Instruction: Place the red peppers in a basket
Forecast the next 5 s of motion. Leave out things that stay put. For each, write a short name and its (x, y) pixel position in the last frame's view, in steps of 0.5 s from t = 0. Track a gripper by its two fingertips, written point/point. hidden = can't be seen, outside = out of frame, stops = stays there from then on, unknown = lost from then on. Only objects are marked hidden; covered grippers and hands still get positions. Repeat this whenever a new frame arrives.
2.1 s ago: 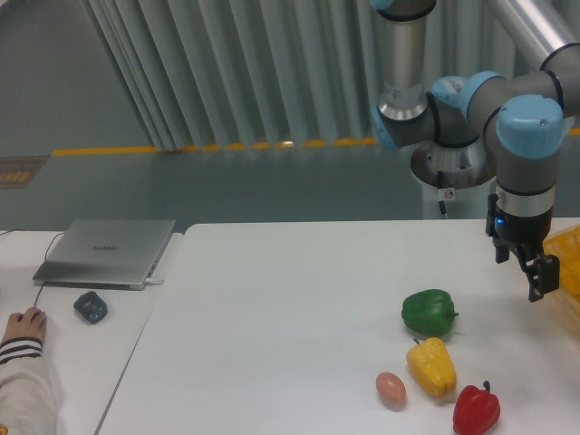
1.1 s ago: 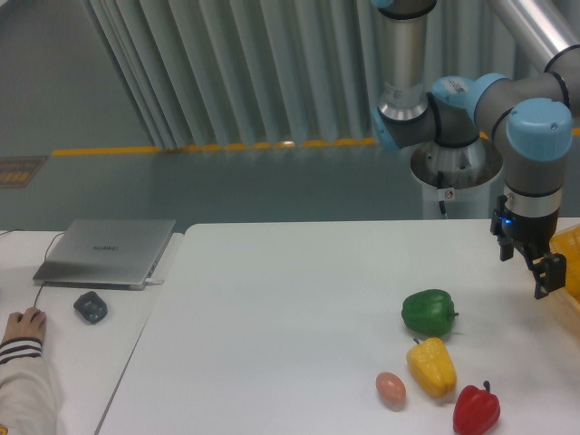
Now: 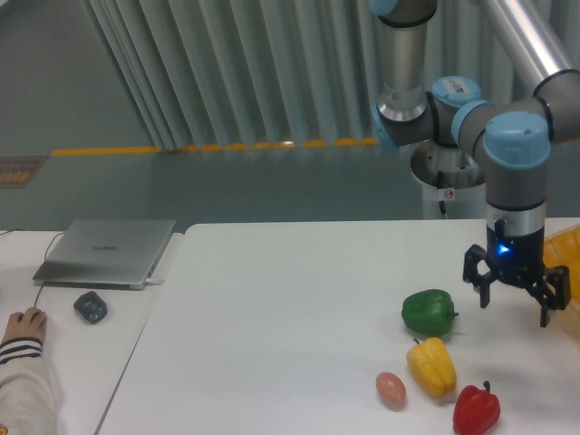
gripper: (542, 320)/(487, 302) (526, 348)/(467, 339) (528, 382)/(467, 378) (504, 398)/(446, 391) (506, 398)/(447, 392) (507, 404)/(450, 397) (508, 406)/(450, 400) (509, 408)/(452, 402) (509, 408)/(452, 402) (507, 410)/(456, 406) (504, 411)/(458, 407)

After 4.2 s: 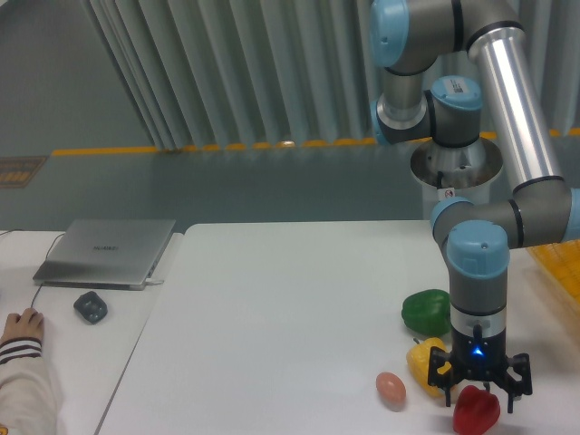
red bell pepper: (476, 410) (477, 410) (477, 410) (481, 406) (486, 398) (494, 381) (509, 350) (525, 321) (545, 297) hidden hidden
gripper: (509, 408)/(452, 403) (506, 410)/(458, 406) (501, 412)/(459, 408) (497, 411)/(461, 408) (500, 409)/(466, 405) (511, 385)/(475, 378) (525, 351)/(493, 338) (539, 329)/(513, 310) (555, 310)/(533, 289) (577, 290)/(558, 268) outside

